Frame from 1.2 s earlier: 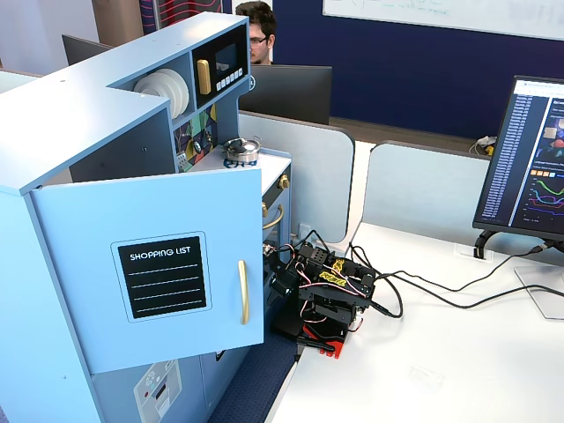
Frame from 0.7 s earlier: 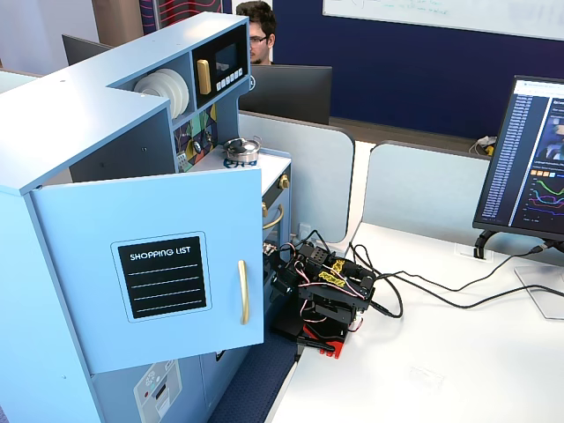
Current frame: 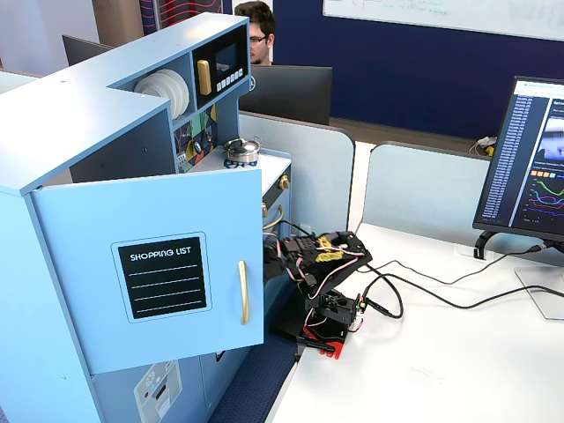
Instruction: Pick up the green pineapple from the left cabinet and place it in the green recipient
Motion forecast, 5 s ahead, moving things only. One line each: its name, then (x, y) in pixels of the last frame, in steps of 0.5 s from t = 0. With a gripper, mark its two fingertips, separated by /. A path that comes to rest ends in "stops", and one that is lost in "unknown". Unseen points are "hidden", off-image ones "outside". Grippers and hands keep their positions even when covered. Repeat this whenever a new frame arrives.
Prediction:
black robot gripper: (232, 293)/(227, 282) (211, 280)/(210, 263) (199, 283)/(197, 267) (186, 285)/(185, 271) (180, 282)/(179, 271) (194, 267)/(193, 257) (216, 241)/(216, 232) (216, 212)/(216, 201) (207, 208)/(209, 195) (198, 203)/(201, 189) (207, 224)/(209, 211)

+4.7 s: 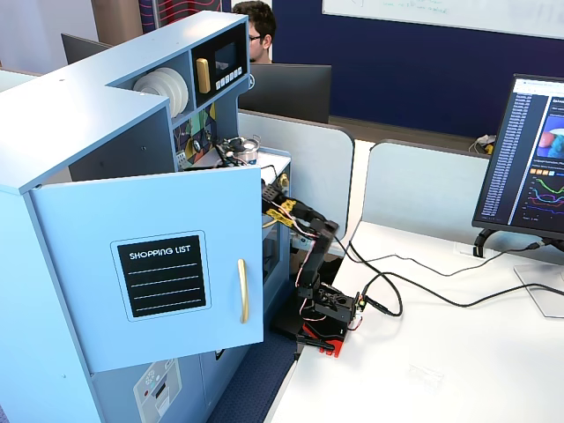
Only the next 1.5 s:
black robot gripper: (195, 202)/(198, 187) (216, 238)/(217, 226) (237, 275)/(235, 266) (258, 311)/(254, 306)

